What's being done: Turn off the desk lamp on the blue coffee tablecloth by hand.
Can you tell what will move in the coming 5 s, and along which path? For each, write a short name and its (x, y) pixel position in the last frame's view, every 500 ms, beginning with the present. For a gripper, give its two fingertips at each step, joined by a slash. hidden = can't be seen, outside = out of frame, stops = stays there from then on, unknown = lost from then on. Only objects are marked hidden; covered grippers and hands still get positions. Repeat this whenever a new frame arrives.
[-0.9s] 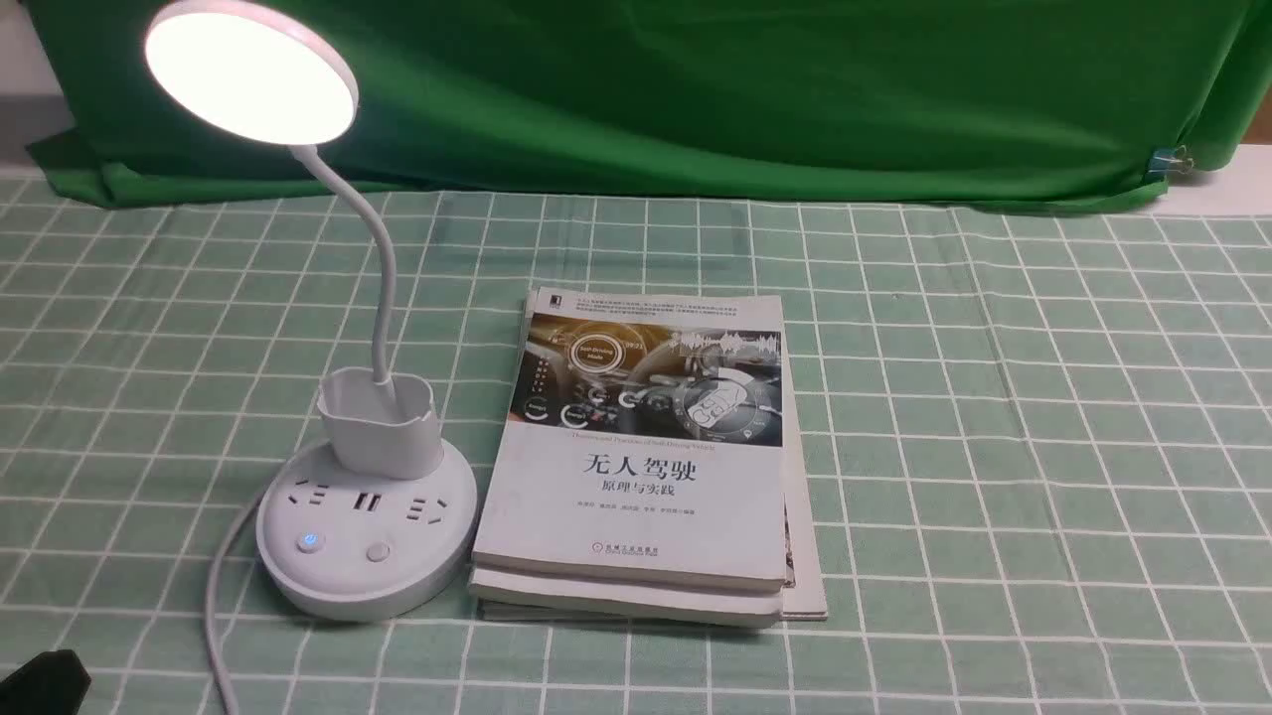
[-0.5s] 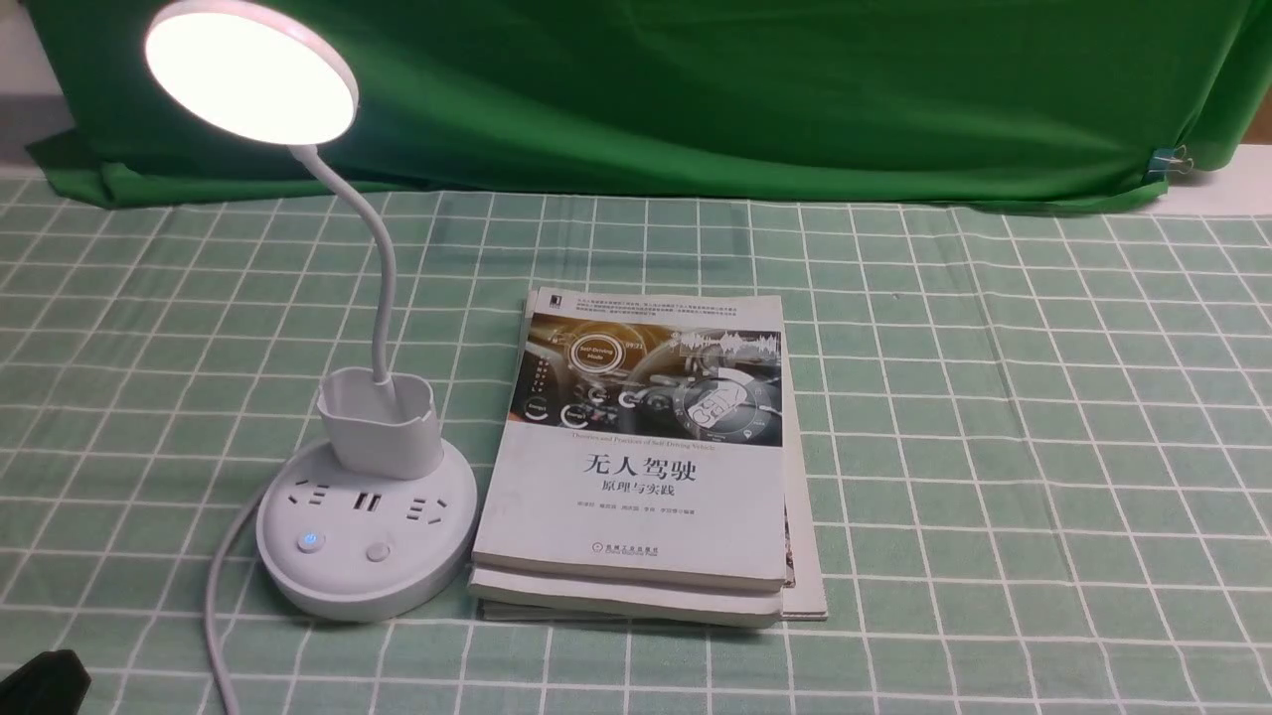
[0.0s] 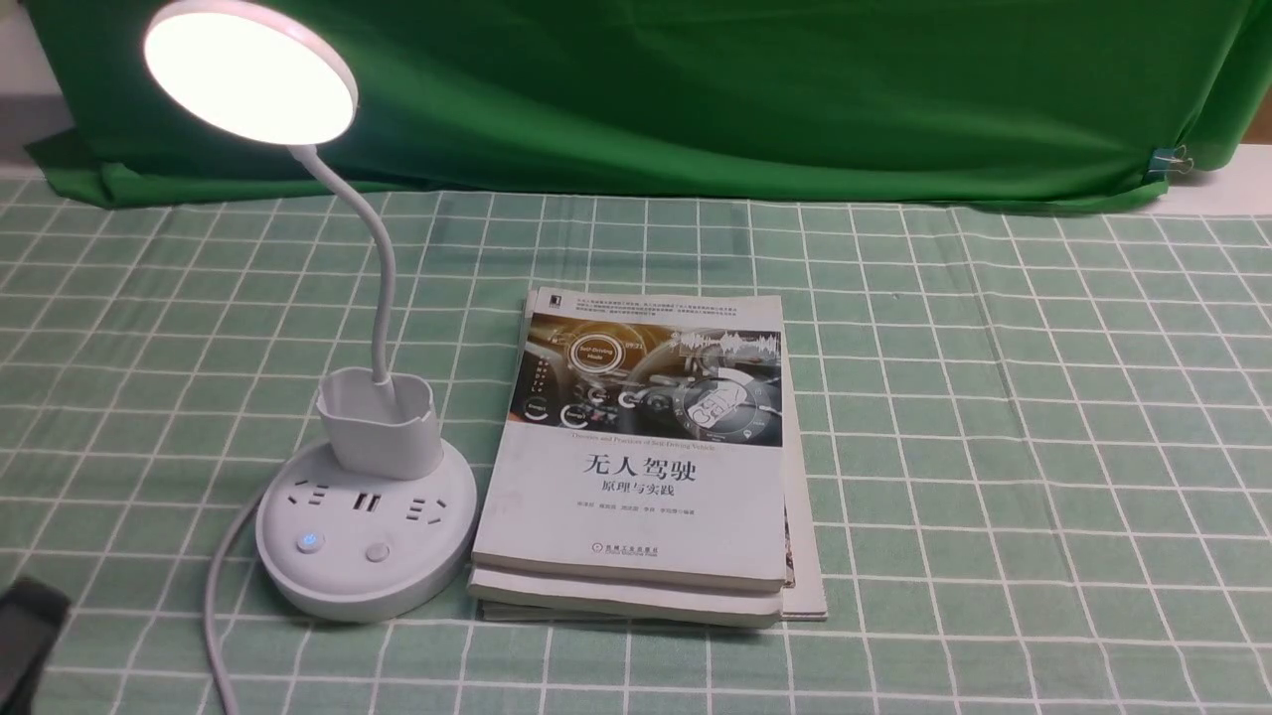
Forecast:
robot's left gripper: (43, 615)/(44, 614) (91, 571)/(93, 570) (252, 586)/(254, 586) (360, 536)/(361, 536) (376, 548)/(376, 548) (383, 560)/(383, 560) (372, 509)/(372, 509) (379, 562)/(380, 563) (376, 540)/(377, 540) (365, 500)/(367, 500) (262, 527)/(264, 527)

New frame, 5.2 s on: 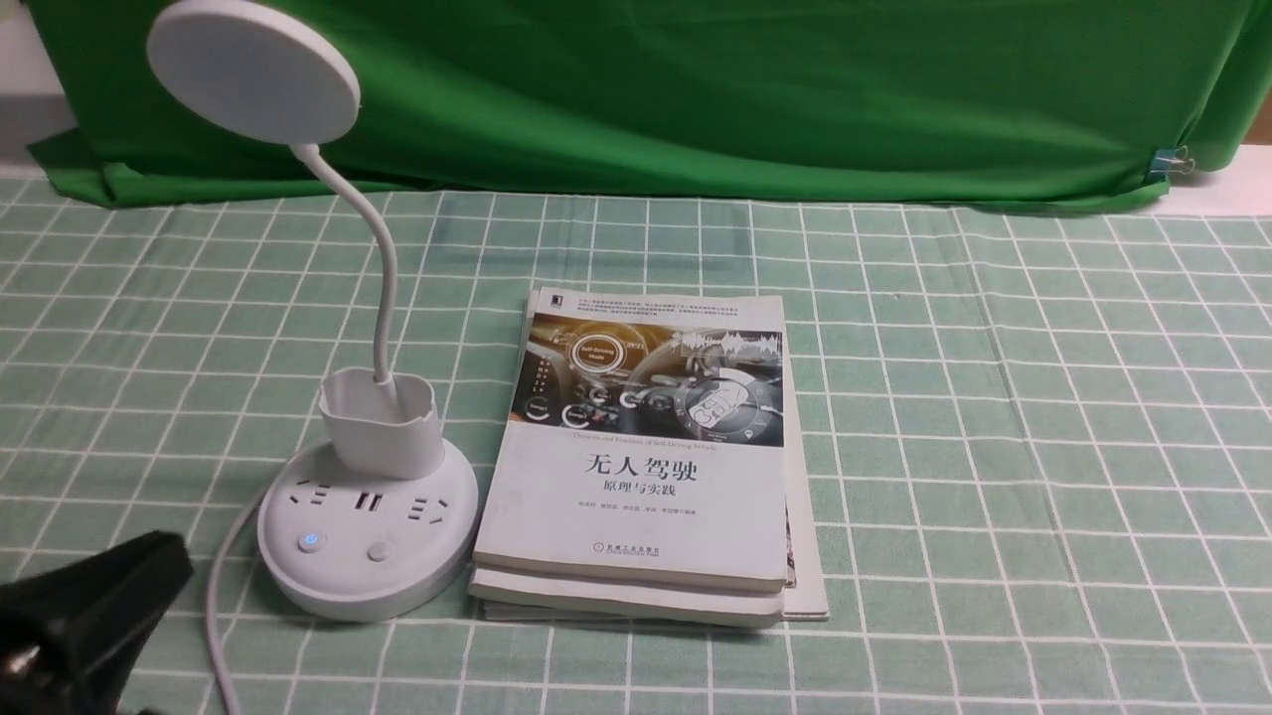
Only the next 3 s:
robot's left gripper: (181, 558)/(183, 559) (176, 628)/(177, 628) (165, 630)/(167, 630) (9, 629)/(12, 629) (43, 688)/(45, 688) stops

